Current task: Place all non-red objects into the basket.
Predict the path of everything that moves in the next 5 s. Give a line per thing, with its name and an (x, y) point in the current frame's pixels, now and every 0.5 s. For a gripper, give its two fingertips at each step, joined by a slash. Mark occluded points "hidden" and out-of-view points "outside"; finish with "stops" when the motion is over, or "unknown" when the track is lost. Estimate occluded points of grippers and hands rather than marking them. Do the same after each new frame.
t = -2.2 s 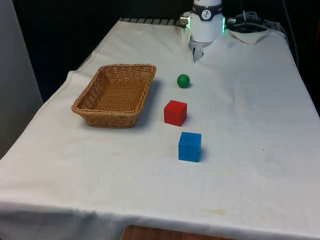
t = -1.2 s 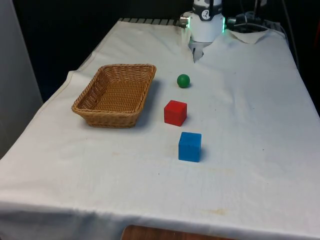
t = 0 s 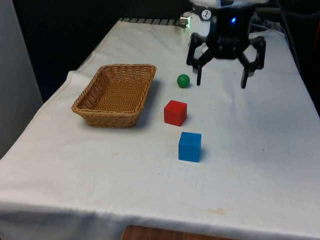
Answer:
blue cube: (190, 147) (190, 147) (190, 147) (190, 147) (190, 147) (190, 147) (190, 147) (191, 146) (192, 143) (190, 119) (179, 97)
robot gripper: (198, 85)/(243, 88) (190, 99)/(233, 102) (184, 118)/(227, 121) (174, 126)/(216, 129) (176, 130)/(217, 133) (176, 136)/(216, 139) (174, 143)/(211, 146) (179, 150)/(205, 152) (181, 145)/(205, 148) (178, 123)/(202, 125) (167, 101)/(191, 104)

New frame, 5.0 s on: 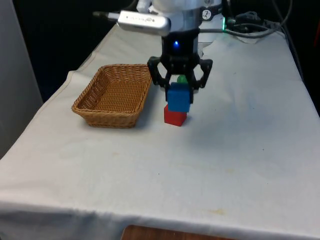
blue cube: (179, 97) (163, 79) (150, 65) (140, 60) (130, 65) (125, 78) (120, 90) (119, 94) (117, 99) stops
robot gripper: (167, 101)/(191, 104) (152, 83)/(176, 85) (138, 69)/(161, 71) (129, 63)/(151, 65) (120, 69)/(142, 71) (115, 81)/(136, 83) (110, 91)/(132, 93) (106, 89)/(132, 92) (103, 87)/(132, 91) (102, 75)/(133, 78) (106, 57)/(138, 59)

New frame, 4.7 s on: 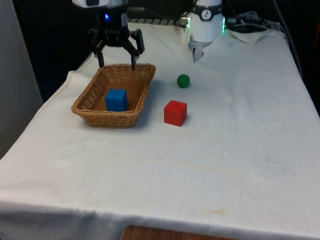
robot gripper: (102, 67)/(134, 70) (109, 51)/(141, 52) (115, 41)/(147, 42) (122, 34)/(153, 35) (132, 30)/(163, 32) (145, 33)/(175, 34) (154, 40)/(184, 41) (162, 50)/(192, 51) (168, 59)/(197, 60) (170, 66)/(198, 68) (170, 72)/(198, 74)

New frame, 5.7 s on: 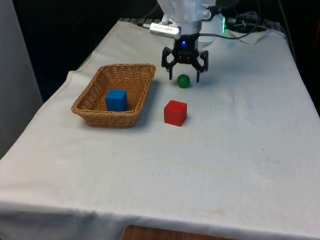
green ball: (183, 81) (184, 77) (185, 73) (182, 68) (171, 61) (159, 55) (152, 57) (145, 61) (141, 73) (135, 84) (124, 87)
robot gripper: (170, 79)/(198, 82) (173, 77)/(196, 79) (176, 74)/(194, 76) (173, 70)/(189, 72) (163, 63)/(179, 64) (150, 57)/(167, 58) (143, 59)/(159, 61) (136, 63)/(152, 65) (132, 72)/(149, 74) (129, 73)/(150, 75) (135, 68)/(160, 70)

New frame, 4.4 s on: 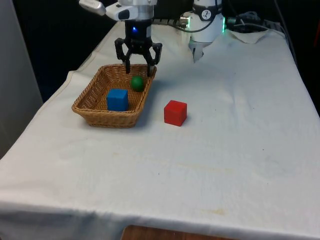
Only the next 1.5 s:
green ball: (138, 83) (126, 87) (115, 90) (103, 94)
robot gripper: (127, 74)/(149, 76) (134, 69)/(158, 71) (140, 65)/(168, 66) (146, 60)/(178, 61)

